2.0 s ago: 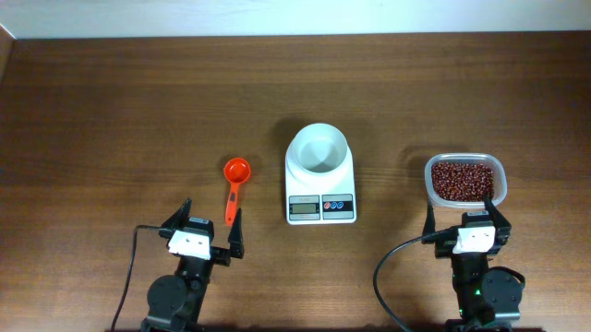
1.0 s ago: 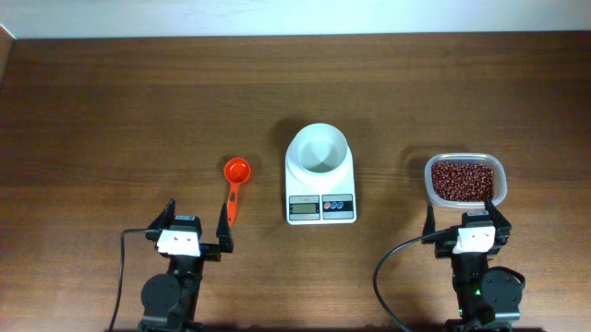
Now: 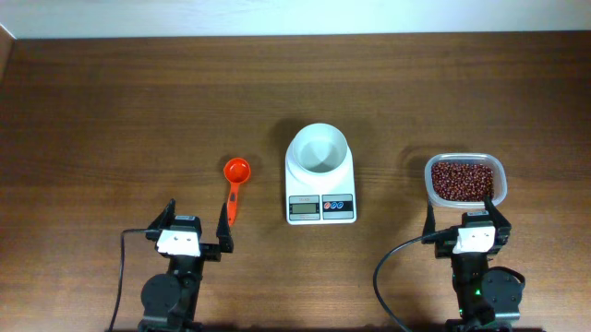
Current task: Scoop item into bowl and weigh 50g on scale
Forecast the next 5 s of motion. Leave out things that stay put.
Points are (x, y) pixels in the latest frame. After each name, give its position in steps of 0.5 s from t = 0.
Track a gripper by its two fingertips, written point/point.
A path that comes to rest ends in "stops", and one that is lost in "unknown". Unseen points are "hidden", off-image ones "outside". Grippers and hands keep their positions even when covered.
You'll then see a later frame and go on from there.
robot's left gripper: (174, 201)/(224, 205) (174, 201)/(224, 205) (174, 201)/(224, 205) (174, 201)/(224, 205) (174, 201)/(224, 205) (171, 210)/(222, 214) (182, 170)/(231, 171) (232, 198)/(243, 198) (227, 190)/(246, 190) (232, 189)/(246, 189) (232, 188)/(245, 189)

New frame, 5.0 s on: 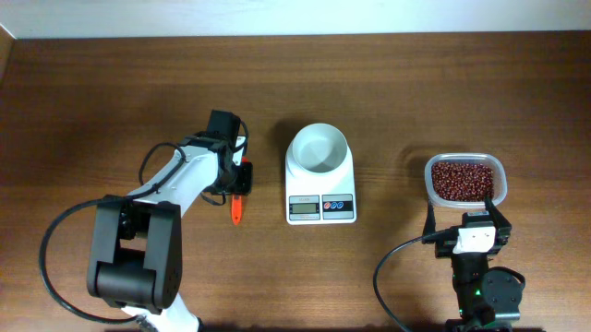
orange measuring scoop: (237, 184) (238, 182) (238, 180) (246, 176) (252, 159) (256, 153) (258, 144) (260, 140) (281, 137) (306, 133) (315, 131)
robot's left gripper: (232, 188)/(245, 189) (234, 186)/(245, 186) (235, 187)/(246, 186) (244, 189)/(250, 188) (254, 164)/(256, 160) (260, 161)/(262, 156) (261, 158)/(262, 153) (264, 148)/(264, 142) (306, 142)/(308, 136) (319, 144)/(320, 138) (321, 145)/(323, 139)
robot's right gripper: (432, 202)/(484, 197) (432, 202)/(484, 197) (432, 202)/(484, 197) (432, 202)/(484, 197) (432, 202)/(484, 197) (430, 200)/(483, 194) (417, 175)/(463, 159) (353, 152)/(362, 149) (302, 160)/(325, 157) (307, 149)/(321, 148) (315, 149)/(319, 149)

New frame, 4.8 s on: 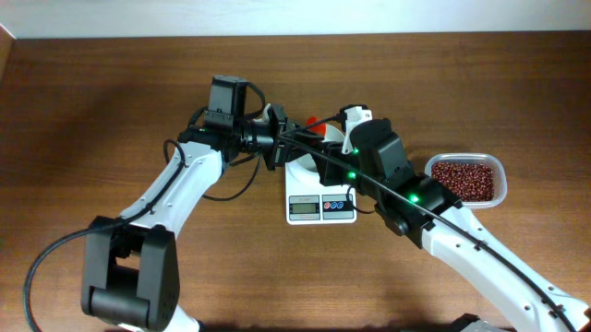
orange measuring scoop: (317, 132) (311, 130) (343, 129) (392, 157) (444, 181) (462, 183) (469, 168) stops
robot's left gripper: (321, 146)/(323, 140) (322, 151)/(326, 136) (324, 140)/(331, 125) (326, 133)/(326, 133) (301, 151)/(301, 151) (320, 168)/(320, 168) (337, 198)/(337, 198) (334, 206)/(334, 206) (332, 192)/(332, 192) (328, 196)/(328, 196) (325, 204)/(325, 204)
robot's right gripper: (311, 149)/(319, 148) (316, 149)/(317, 149) (338, 144)/(338, 144) (407, 157)/(407, 157) (456, 182)/(456, 182) (464, 180)/(464, 180) (472, 163)/(473, 163) stops

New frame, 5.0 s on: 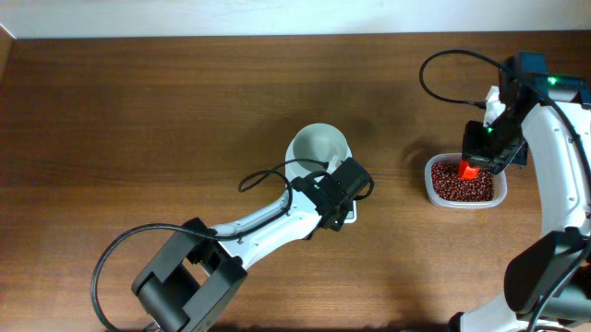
orange measuring scoop: (469, 168) (469, 168) (469, 168) (469, 168) (469, 168) (469, 168) (467, 168) (468, 166) (479, 172) (487, 180) (477, 180)
robot's left gripper: (325, 205)/(325, 205) (326, 207)/(326, 207) (328, 204)/(328, 204) (328, 205)/(328, 205) (329, 204)/(329, 204) (329, 202)/(329, 202) (258, 123)/(258, 123) (90, 73)/(90, 73) (95, 99)/(95, 99) (137, 129)/(137, 129) (176, 122)/(176, 122)
robot's right gripper: (472, 163)/(473, 163) (472, 163)/(473, 163) (472, 163)/(473, 163) (472, 163)/(473, 163) (472, 164)/(473, 164) (472, 163)/(473, 163) (471, 163)/(471, 163) (470, 160)/(471, 160) (480, 167)/(481, 167) (498, 174)/(498, 175) (478, 180)/(478, 180)

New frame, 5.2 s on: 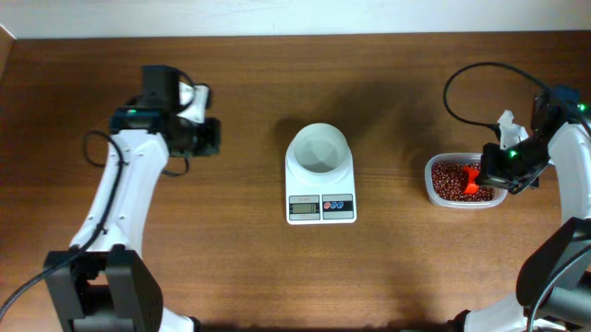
robot's left gripper: (213, 140)/(213, 140) (288, 184)/(289, 185) (282, 184)/(292, 187) (285, 180)/(313, 191) (285, 174)/(320, 194) (284, 172)/(323, 194) (284, 171)/(323, 193) (285, 169)/(324, 191) (286, 167)/(325, 189) stops
robot's right gripper: (477, 181)/(477, 181) (476, 182)/(477, 182) (476, 182)/(476, 182) (475, 184)/(475, 184) (471, 194)/(471, 194) (470, 193)/(473, 195) (465, 188)/(479, 198) (499, 179)/(528, 194) (478, 204)/(503, 218) (464, 201)/(480, 207) (469, 196)/(479, 200)

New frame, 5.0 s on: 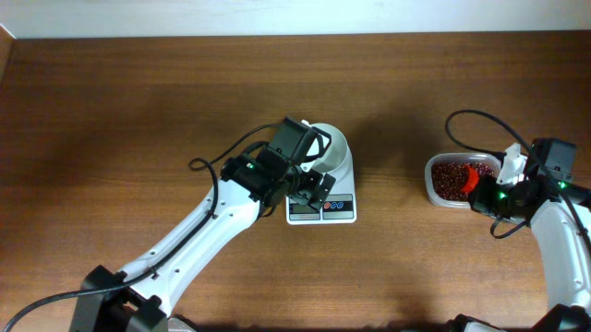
robot's left gripper: (288, 165)/(327, 187) (288, 165)/(327, 187) (287, 164)/(326, 187) (287, 164)/(326, 187) (287, 165)/(326, 187) (286, 166)/(325, 188) (286, 167)/(325, 189) (294, 197)/(321, 212) (284, 203)/(320, 221) (272, 190)/(312, 205) (273, 193)/(314, 212)
robot's right gripper: (469, 196)/(479, 200) (478, 186)/(478, 186) (477, 169)/(495, 174) (483, 164)/(507, 171) (464, 167)/(486, 171) (469, 171)/(476, 173) (471, 173)/(471, 173) (473, 175)/(473, 175) (471, 175)/(471, 175) (474, 178)/(474, 178) (465, 176)/(465, 176)

